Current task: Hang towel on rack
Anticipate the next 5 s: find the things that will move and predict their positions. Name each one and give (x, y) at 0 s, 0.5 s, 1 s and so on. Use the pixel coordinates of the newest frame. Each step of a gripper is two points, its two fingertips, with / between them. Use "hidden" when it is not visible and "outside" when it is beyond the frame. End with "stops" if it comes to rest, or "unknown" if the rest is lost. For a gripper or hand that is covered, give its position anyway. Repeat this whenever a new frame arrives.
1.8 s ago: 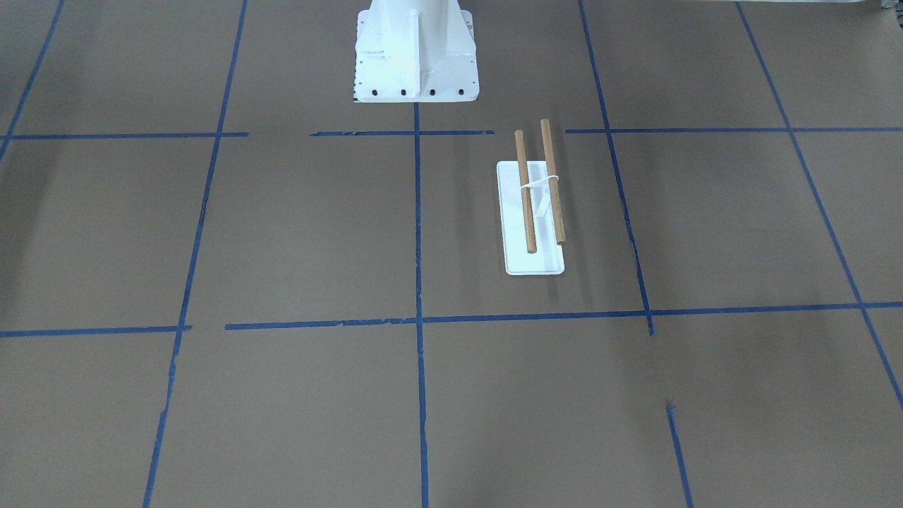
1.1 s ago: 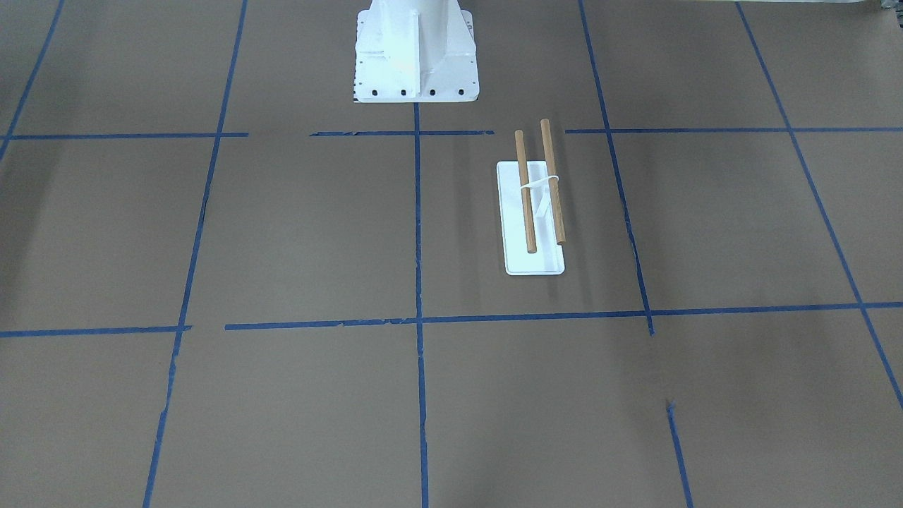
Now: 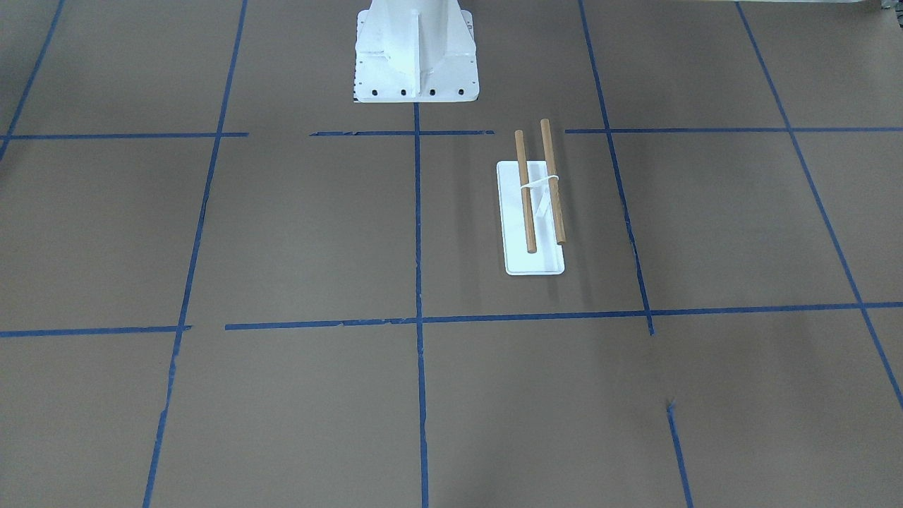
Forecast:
purple towel: hidden hidden hidden hidden hidden hidden hidden (85, 301) (155, 276) (280, 233) (347, 201)
robot's left gripper: outside outside outside outside outside outside outside outside outside/(859, 215) (789, 248)/(750, 222) (627, 233)/(593, 203)
robot's right gripper: outside outside outside outside outside outside outside outside (169, 234)/(165, 237) (297, 189)/(294, 191) (347, 162)/(344, 165)

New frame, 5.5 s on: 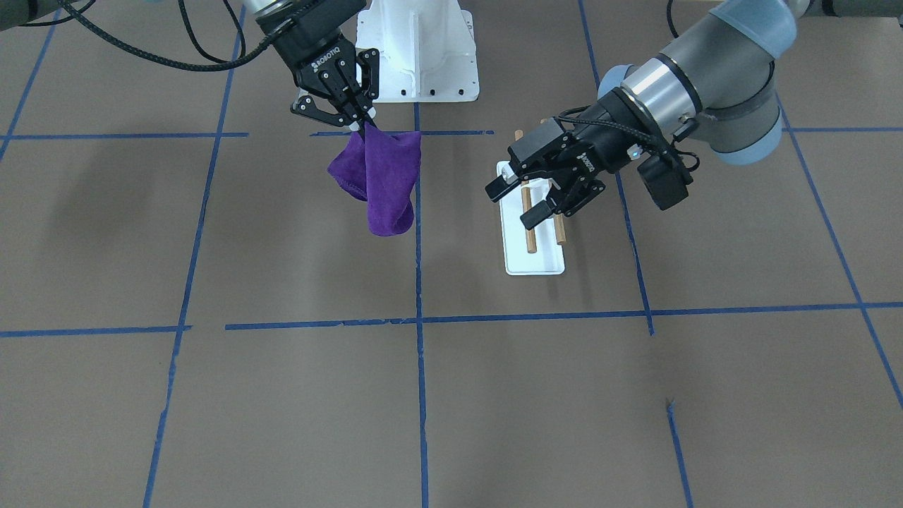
purple towel: (381, 175) (385, 171) (389, 167) (390, 165) (389, 166) (388, 166) (386, 165) (396, 171) (423, 190) (428, 190) (436, 188)
robot's left gripper: (525, 225)/(493, 197) (473, 207)/(439, 181) (428, 195)/(389, 167) (415, 192)/(376, 164) (413, 187)/(374, 160) (411, 183)/(376, 158) (395, 174)/(384, 166) (389, 166)/(388, 166) (390, 167)/(389, 166) (396, 166)/(395, 165) (407, 155)/(406, 155)
robot's right gripper: (377, 139)/(374, 141) (383, 129)/(381, 131) (389, 125)/(386, 127) (391, 123)/(388, 125) (389, 125)/(387, 127) (388, 127)/(385, 129) (388, 127)/(385, 129) (388, 126)/(385, 128) (395, 114)/(367, 138) (364, 84)/(316, 122) (270, 105)/(212, 135)

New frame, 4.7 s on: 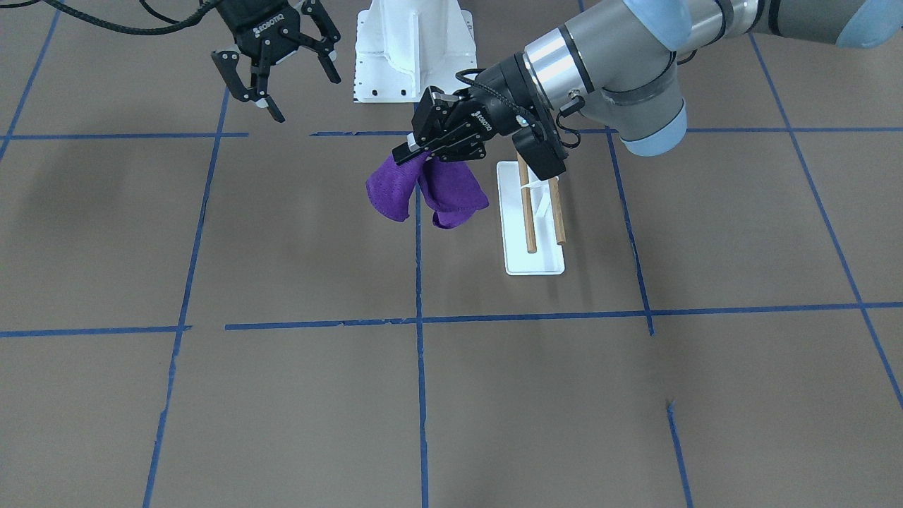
purple towel: (427, 188) (441, 189) (454, 190) (477, 188) (501, 185) (523, 185) (538, 190) (552, 195) (553, 195) (548, 195) (543, 195)
robot's left gripper: (396, 160)/(395, 160) (425, 157)/(424, 156) (457, 171)/(457, 171) (477, 164)/(477, 164) (497, 160)/(496, 160) (542, 170)/(541, 170) (589, 176)/(588, 176) (597, 184)/(586, 183) (609, 177)/(573, 175) (636, 186)/(590, 186) (694, 190)/(639, 187)
robot's right gripper: (335, 85)/(285, 120) (233, 120)/(170, 147) (177, 153)/(107, 176) (167, 161)/(97, 182) (165, 167)/(95, 188) (168, 169)/(98, 190) (169, 172)/(99, 192) (169, 172)/(100, 193) (157, 177)/(86, 195) (112, 178)/(38, 189) (30, 174)/outside

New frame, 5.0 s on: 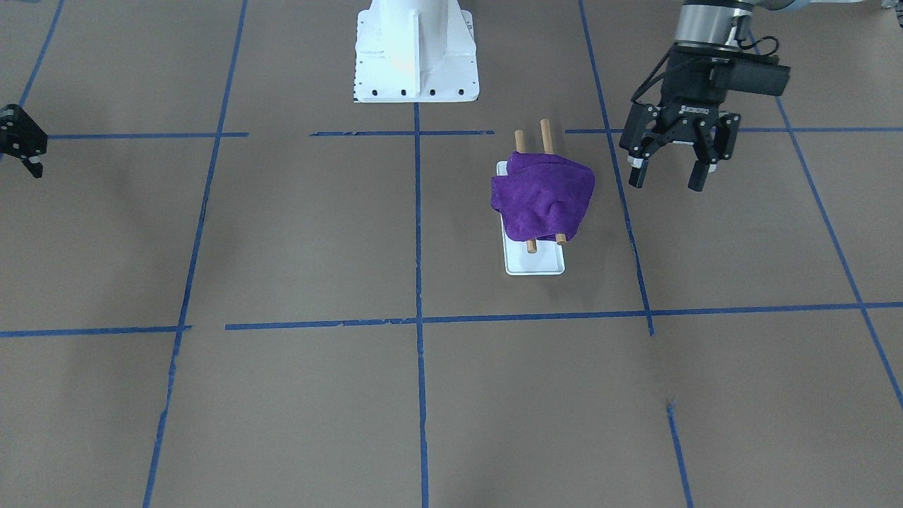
robot's left gripper: (687, 190)/(632, 187) (771, 171)/(705, 168) (757, 141)/(691, 138) (846, 137)/(771, 132) outside outside outside outside outside outside outside
robot's right gripper: (39, 175)/outside outside outside outside outside outside outside outside outside outside outside

